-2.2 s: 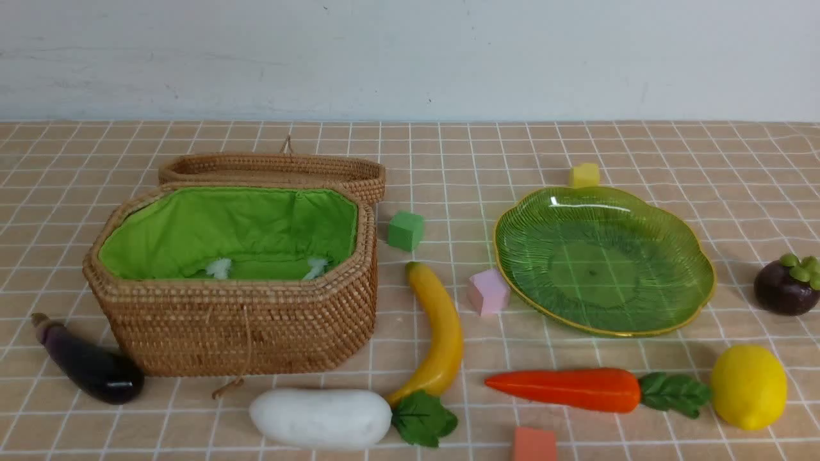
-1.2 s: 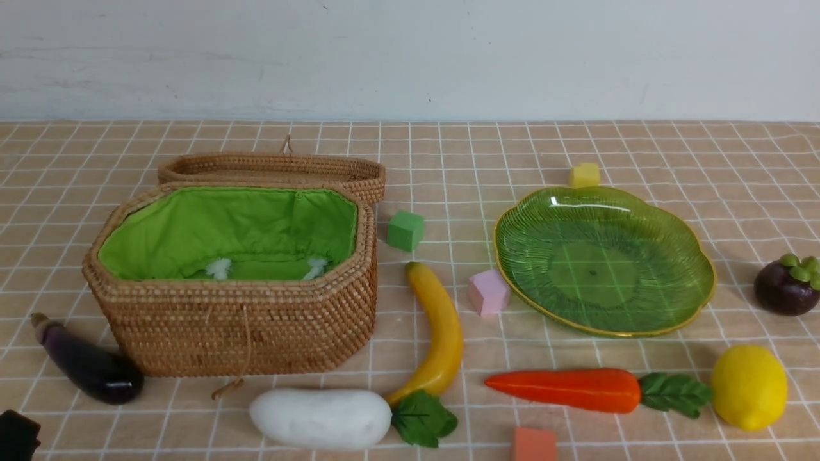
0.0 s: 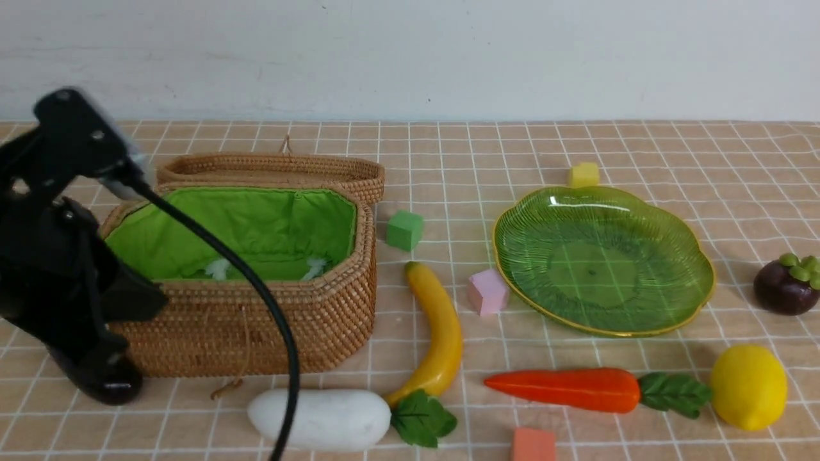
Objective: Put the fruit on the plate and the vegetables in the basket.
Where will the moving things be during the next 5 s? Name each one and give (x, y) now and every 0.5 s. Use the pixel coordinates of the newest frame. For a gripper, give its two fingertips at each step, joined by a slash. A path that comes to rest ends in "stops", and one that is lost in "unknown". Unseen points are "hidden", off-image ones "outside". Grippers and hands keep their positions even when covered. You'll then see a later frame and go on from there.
purple eggplant: (90, 362) (90, 362) (90, 362) (50, 353) (0, 341) (122, 201) (236, 235) hidden hidden hidden (258, 261)
white radish with leaves: (348, 419) (348, 419) (348, 419) (348, 419) (348, 419) (348, 419) (348, 419) (349, 406) (350, 385) (351, 364) (271, 219)
robot's left gripper: (157, 308)/(157, 308) (3, 303)/(3, 303) (4, 321)/(55, 292) (32, 340)/(66, 319) outside (281, 115)/(286, 126) (282, 169)/(294, 223) (348, 385)/(345, 420) (382, 388)/outside (364, 395)/(361, 451) (270, 163)/(285, 212)
robot's right gripper: outside outside outside outside outside (818, 408)/outside outside outside outside outside outside

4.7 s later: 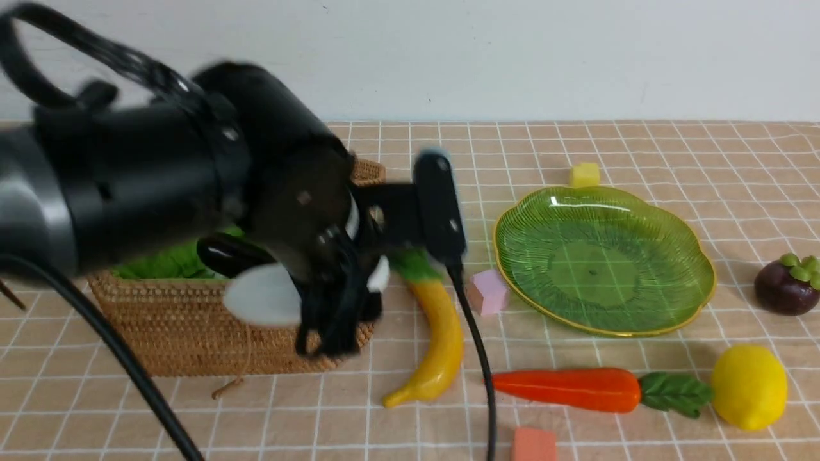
white radish with leaves: (331, 284) (259, 212) (292, 269) hidden hidden (292, 269) stops
yellow banana: (438, 337) (438, 337) (439, 337) (455, 328) (524, 291) (593, 254) (606, 268) stops
orange carrot with leaves: (596, 389) (596, 389) (596, 389) (596, 389) (596, 389) (596, 389) (596, 389) (596, 389) (605, 397) (484, 346) (364, 295)
robot's left gripper: (348, 263)/(356, 320) (268, 157)/(289, 221) (435, 346)/(466, 367) (426, 357)/(454, 384) (528, 241)/(557, 262) (585, 270)/(619, 298) (537, 124)/(576, 143) (254, 241)/(254, 241) outside (139, 433)/(139, 433) (50, 316)/(50, 316)
robot's right gripper: outside outside outside outside outside outside outside (630, 392)/(642, 370) (584, 415)/(586, 374) (566, 388)/(576, 353) (230, 186)/(249, 146)

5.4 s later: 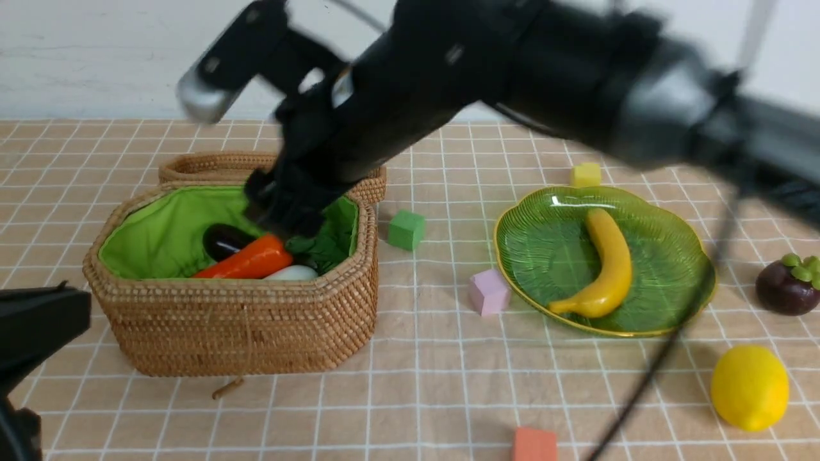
yellow banana: (606, 268) (606, 268) (606, 268) (606, 268) (603, 267) (595, 265) (587, 262) (587, 262) (593, 265) stops
yellow lemon: (748, 387) (748, 387) (742, 385) (716, 323) (690, 265) (677, 270) (664, 274) stops
dark purple mangosteen: (788, 284) (788, 284) hidden hidden (788, 284) (788, 284) (788, 284) (678, 226) (573, 218) (551, 225) (563, 223)
robot's left gripper: (79, 307)/(79, 307) (153, 352)/(153, 352) (155, 354)/(155, 354) (157, 351)/(157, 351) (195, 293)/(195, 293) (201, 287)/(201, 287) (201, 284)/(201, 284) (202, 278)/(202, 278) (196, 273)/(196, 273) (114, 314)/(114, 314) outside
robot's right gripper: (271, 211)/(310, 153) (725, 265)/(744, 264) (708, 366)/(784, 392) (687, 359)/(752, 376) (635, 267)/(694, 274) (768, 234)/outside (757, 283)/(814, 303) (733, 227)/(790, 244) (540, 236)/(593, 232) (686, 199)/(728, 195) outside

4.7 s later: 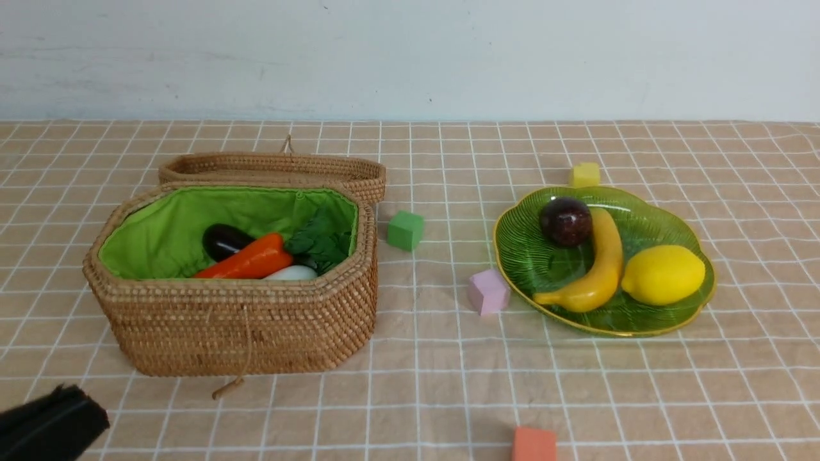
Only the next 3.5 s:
robot's left gripper: (88, 409)/(88, 409) outside outside outside outside (98, 456)/(98, 456) outside outside

